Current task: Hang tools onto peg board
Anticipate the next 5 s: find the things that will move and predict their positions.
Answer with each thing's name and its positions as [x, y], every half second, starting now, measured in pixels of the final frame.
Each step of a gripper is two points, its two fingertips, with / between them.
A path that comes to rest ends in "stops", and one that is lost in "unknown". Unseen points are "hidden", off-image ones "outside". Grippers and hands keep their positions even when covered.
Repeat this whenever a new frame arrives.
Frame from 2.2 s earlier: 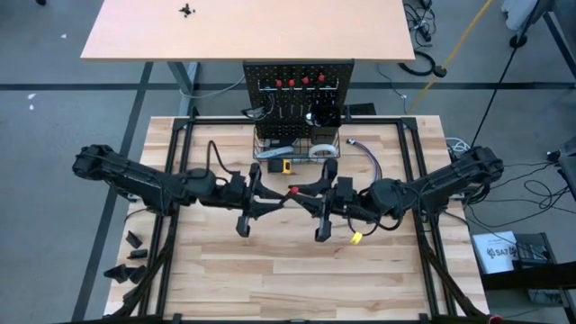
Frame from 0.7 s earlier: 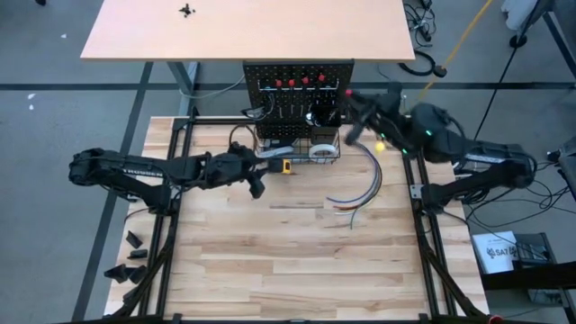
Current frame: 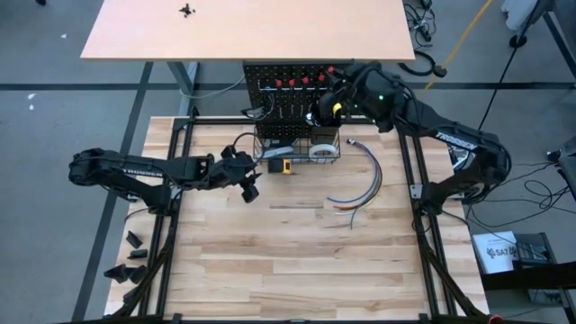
robot's left gripper: [257, 165]/[262, 173] [257, 165]/[261, 174] [257, 165]/[261, 174] [257, 165]/[261, 174] [257, 156]/[261, 165] [225, 123]/[229, 132] [211, 130]/[215, 138] [213, 143]/[217, 150] [225, 159]/[228, 165] [230, 165]/[232, 171] [226, 170]/[228, 175]
robot's right gripper: [326, 73]/[329, 71] [330, 68]/[333, 67] [328, 69]/[334, 66] [327, 69]/[335, 65] [324, 86]/[330, 80] [323, 127]/[326, 119] [328, 137]/[331, 128] [341, 152]/[343, 144] [349, 169]/[350, 163] [352, 180]/[353, 174] [357, 183]/[358, 177]

